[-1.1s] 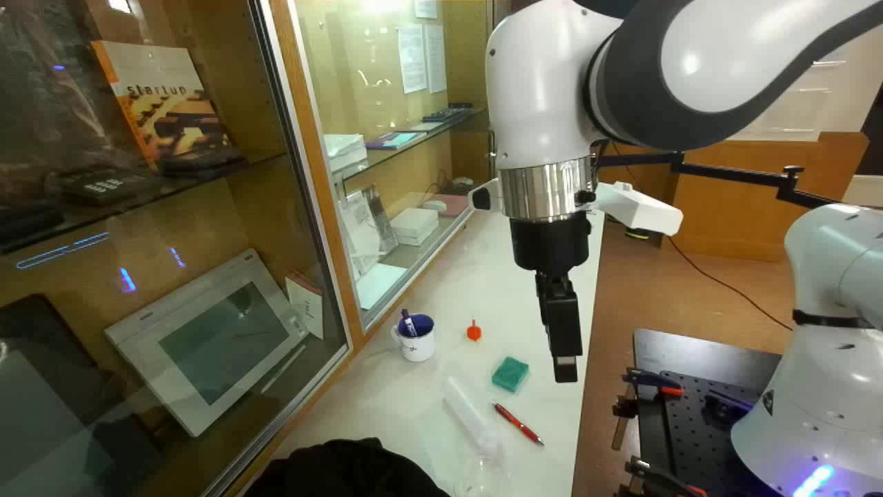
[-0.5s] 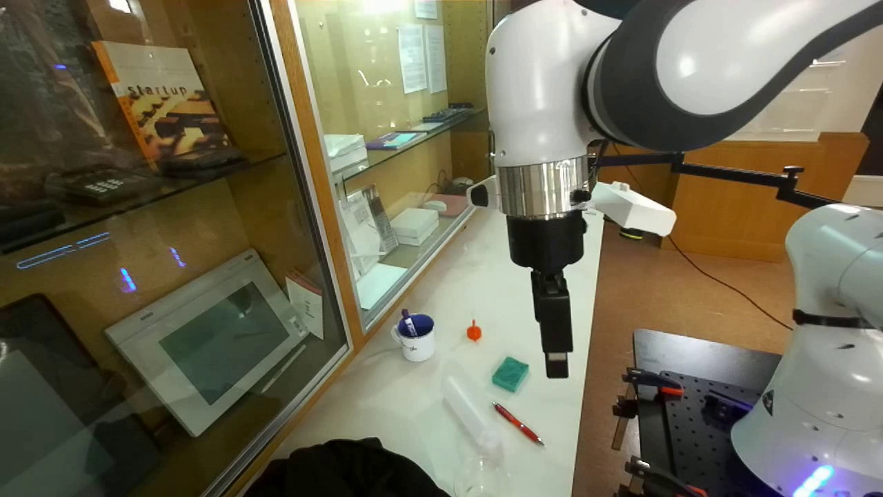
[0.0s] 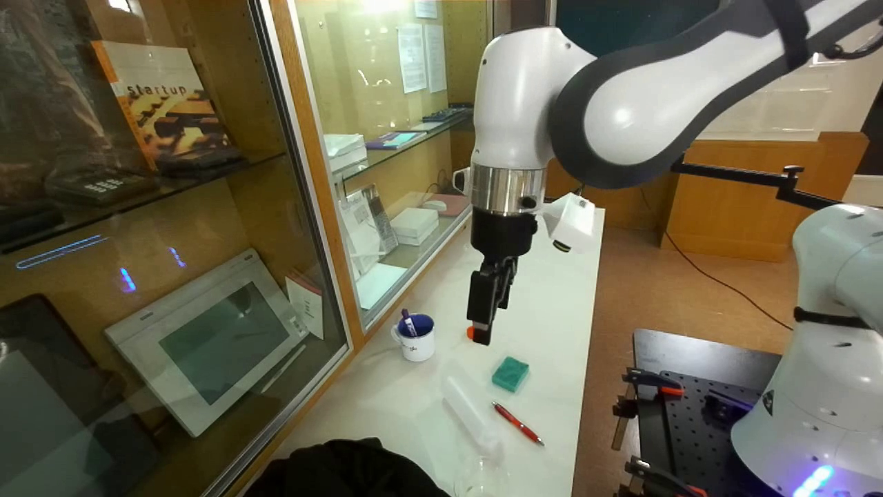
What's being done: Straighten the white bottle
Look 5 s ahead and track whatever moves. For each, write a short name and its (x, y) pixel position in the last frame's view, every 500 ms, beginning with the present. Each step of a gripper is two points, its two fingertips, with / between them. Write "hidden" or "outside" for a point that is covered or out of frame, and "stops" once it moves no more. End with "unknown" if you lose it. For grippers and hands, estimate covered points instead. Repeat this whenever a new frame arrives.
translucent white bottle: (472, 417) (472, 417) (472, 417) (472, 417) (472, 417) (472, 417) (472, 417) (471, 416) (467, 404) (461, 386) (458, 375)
gripper: (497, 308)/(482, 340) (489, 312)/(461, 337) (496, 339)/(468, 361) (505, 367)/(477, 390) (506, 380)/(475, 402) (500, 407)/(467, 428) (488, 422)/(464, 436) (479, 425)/(465, 432) (472, 415)/(461, 419) (474, 394)/(464, 392) (473, 391)/(462, 389)

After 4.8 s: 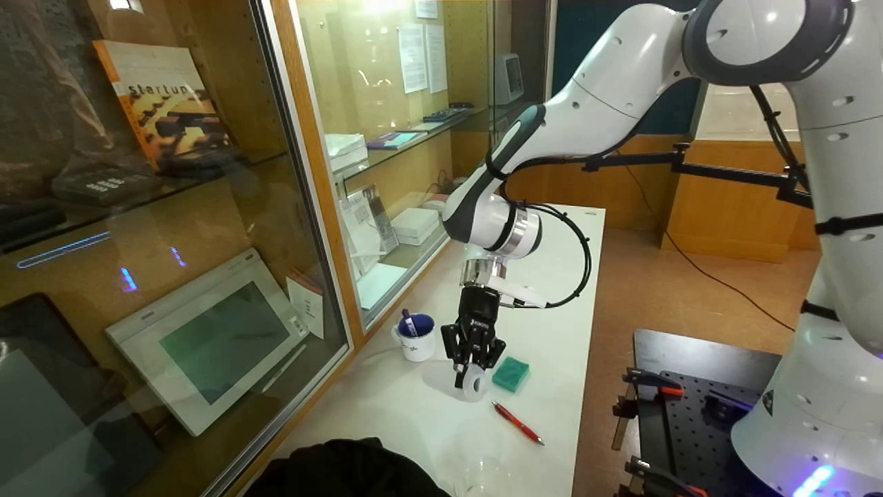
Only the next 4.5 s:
translucent white bottle: (455, 380) (462, 367) (458, 359) (441, 363) (427, 372) (424, 379) stops
gripper: (472, 391)/(461, 388) (477, 383)/(465, 380) (474, 352)/(462, 347) (446, 363)/(434, 358) (422, 360)/(413, 354) (422, 373)/(414, 367) (423, 381)/(413, 373) (436, 382)/(409, 364) (454, 364)/(420, 346) (480, 327)/(438, 311)

